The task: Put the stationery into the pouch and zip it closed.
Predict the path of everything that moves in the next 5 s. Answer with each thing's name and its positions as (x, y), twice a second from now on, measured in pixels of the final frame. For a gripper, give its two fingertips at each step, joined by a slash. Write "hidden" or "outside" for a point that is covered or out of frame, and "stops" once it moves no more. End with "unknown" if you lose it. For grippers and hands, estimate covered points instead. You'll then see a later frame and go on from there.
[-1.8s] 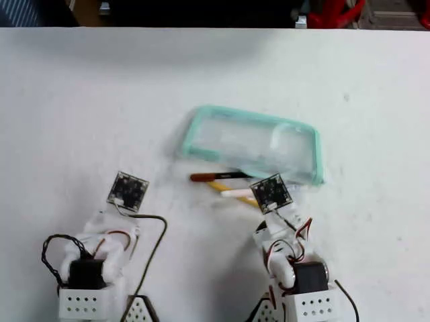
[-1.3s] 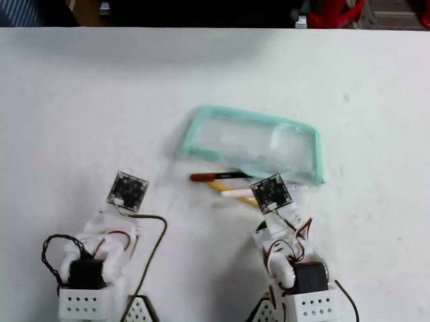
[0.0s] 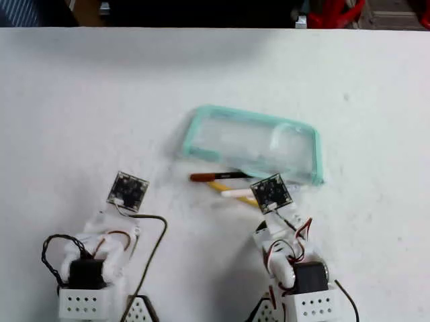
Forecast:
left gripper: (126, 196)/(133, 198) (125, 195)/(133, 197) (117, 183)/(124, 185) (101, 160)/(108, 163) (114, 145)/(123, 147) (147, 144)/(155, 147) (149, 150)/(156, 153) (142, 148)/(149, 150) (143, 149)/(150, 152) (145, 152)/(153, 154) (148, 153)/(155, 156)
right gripper: (265, 204)/(273, 201) (265, 204)/(273, 201) (265, 204)/(273, 201) (265, 204)/(273, 201) (265, 204)/(273, 201) (265, 204)/(273, 201) (267, 194)/(274, 191) (276, 171)/(283, 169) (290, 161)/(297, 161) (298, 161)/(305, 160) (298, 152)/(306, 148)

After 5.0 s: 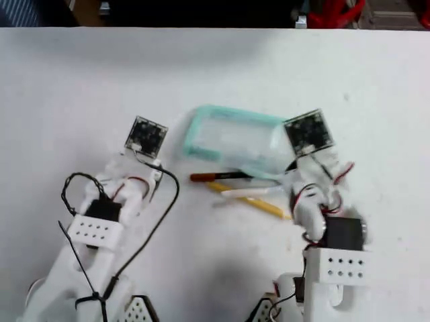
clear pouch with teal trim: (253, 144) (253, 144) (253, 144) (237, 138) (224, 131) (222, 130) (222, 130) (222, 129) (220, 124) (210, 107) (224, 132)
black marker with brown cap: (232, 176) (232, 176) (232, 176) (222, 174) (210, 171) (207, 170) (207, 170) (207, 170) (207, 170) (207, 173) (206, 176)
green and white glue stick: hidden hidden hidden hidden hidden hidden hidden hidden hidden (263, 105) (256, 98)
right gripper: (298, 152)/(306, 148) (322, 149)/(329, 146) (345, 138)/(356, 135) (305, 150)/(317, 147) (264, 151)/(275, 145) (257, 155)/(269, 148) (267, 163)/(279, 156) (266, 164)/(277, 157) (262, 154)/(272, 148) (260, 115)/(270, 109) (256, 106)/(268, 98)

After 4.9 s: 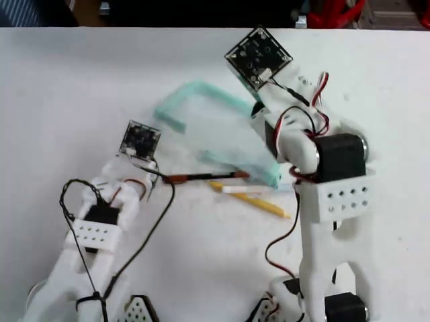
white pen: (265, 188) (265, 187) (265, 185) (264, 184) (264, 184) (264, 184) (264, 184) (264, 184) (264, 184) (238, 185) (238, 185)
green and white glue stick: (251, 89) (273, 136) hidden hidden hidden (381, 193) (363, 190) (346, 188) (333, 187) (290, 191) (290, 191)
right gripper: (253, 98)/(265, 89) (271, 138)/(282, 133) (281, 159)/(291, 154) (307, 154)/(317, 150) (350, 159)/(362, 159) (378, 188)/(391, 191) (376, 180)/(390, 182) (369, 174)/(382, 175) (337, 178)/(349, 180) (302, 159)/(314, 158) (316, 137)/(327, 135)

